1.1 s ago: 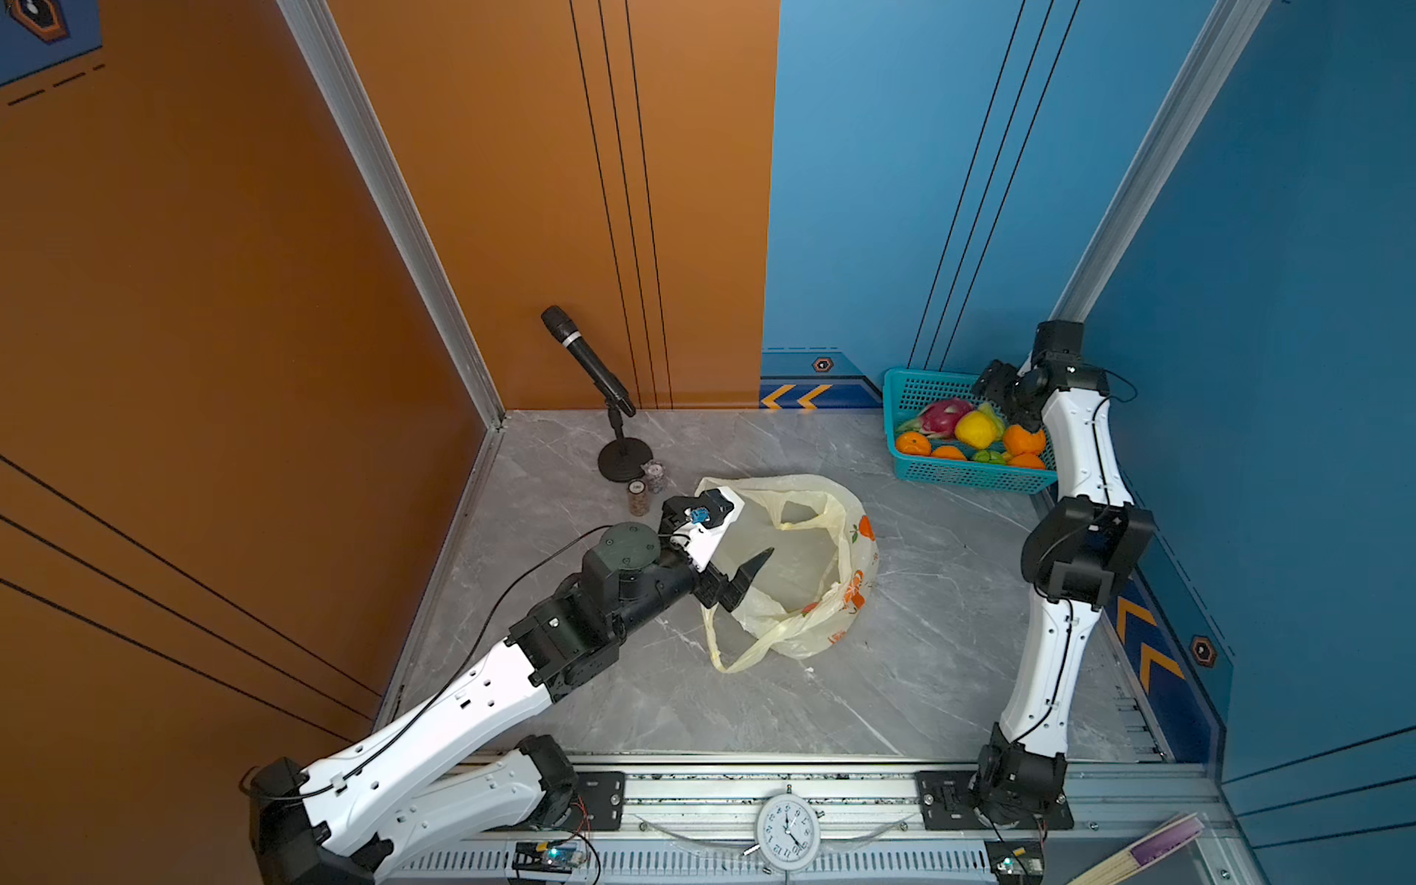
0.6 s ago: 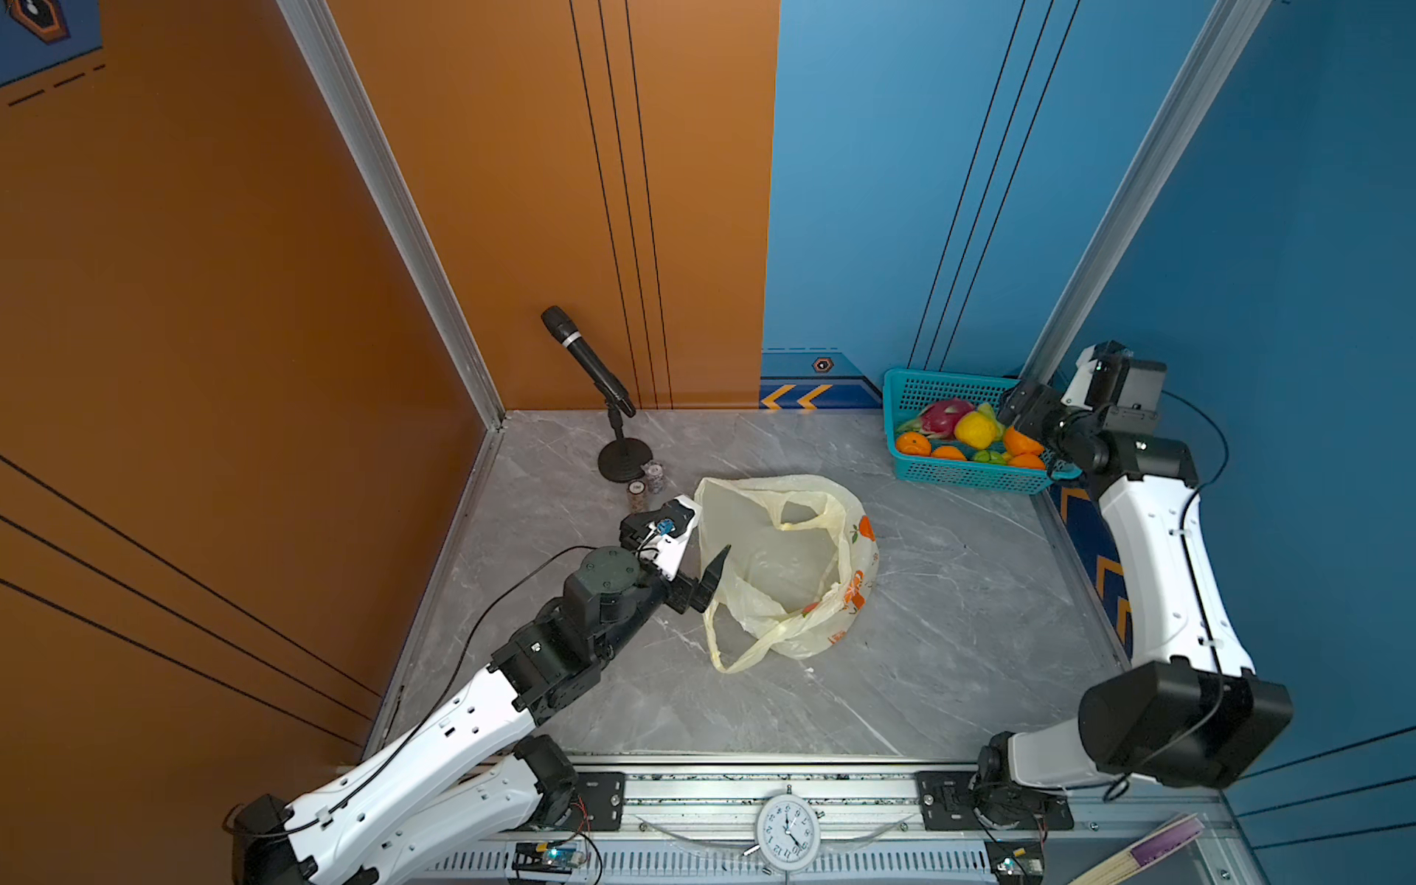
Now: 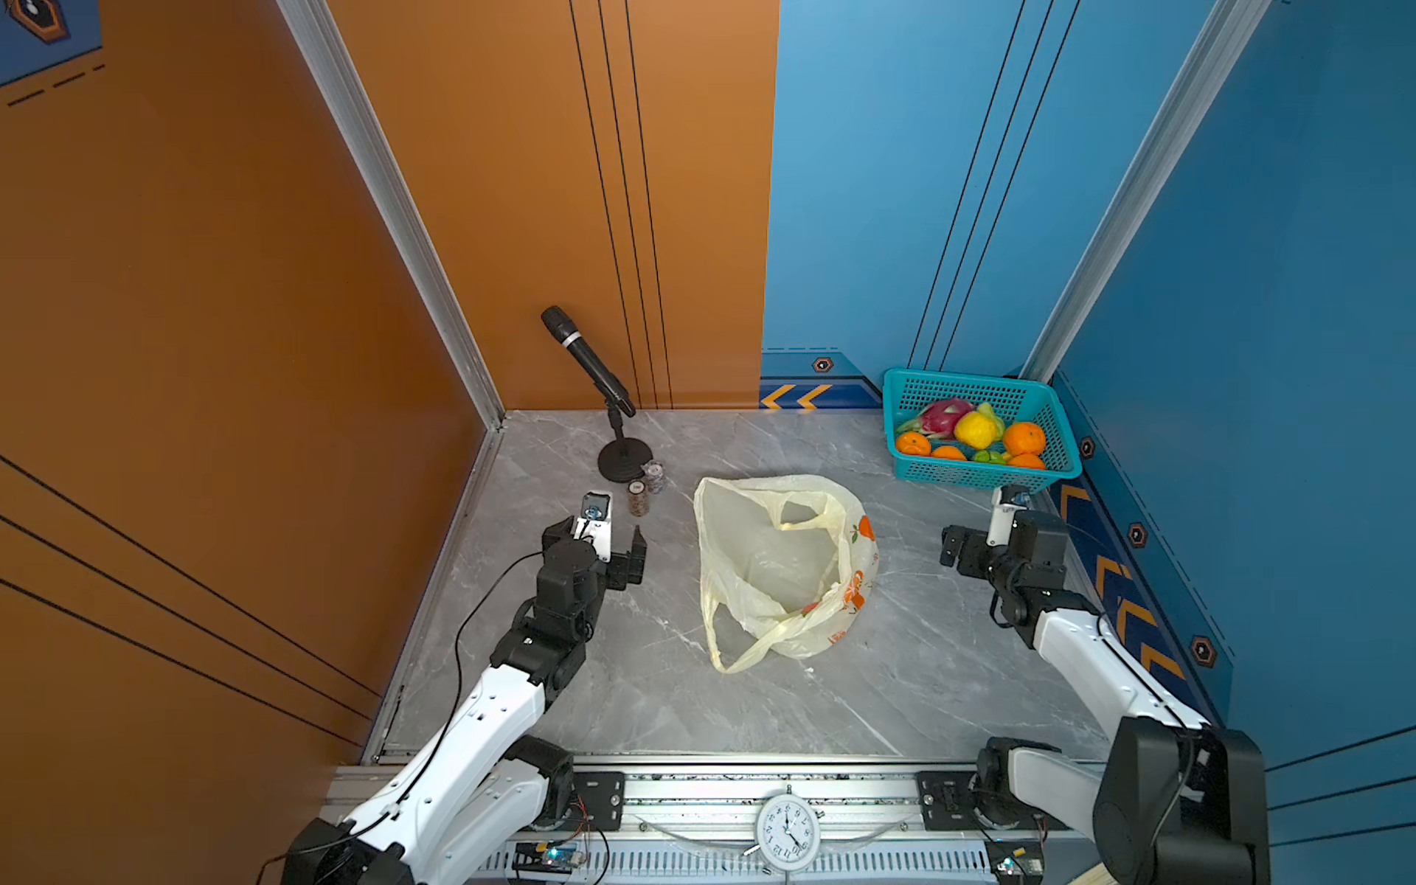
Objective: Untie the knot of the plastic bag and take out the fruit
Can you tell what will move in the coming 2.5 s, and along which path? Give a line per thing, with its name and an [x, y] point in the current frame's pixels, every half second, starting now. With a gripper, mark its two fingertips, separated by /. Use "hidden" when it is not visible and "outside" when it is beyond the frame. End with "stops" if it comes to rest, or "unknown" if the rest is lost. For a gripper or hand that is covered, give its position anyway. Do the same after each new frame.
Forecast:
robot's right gripper: [945, 531]/[1001, 541] [920, 532]/[974, 535] stops

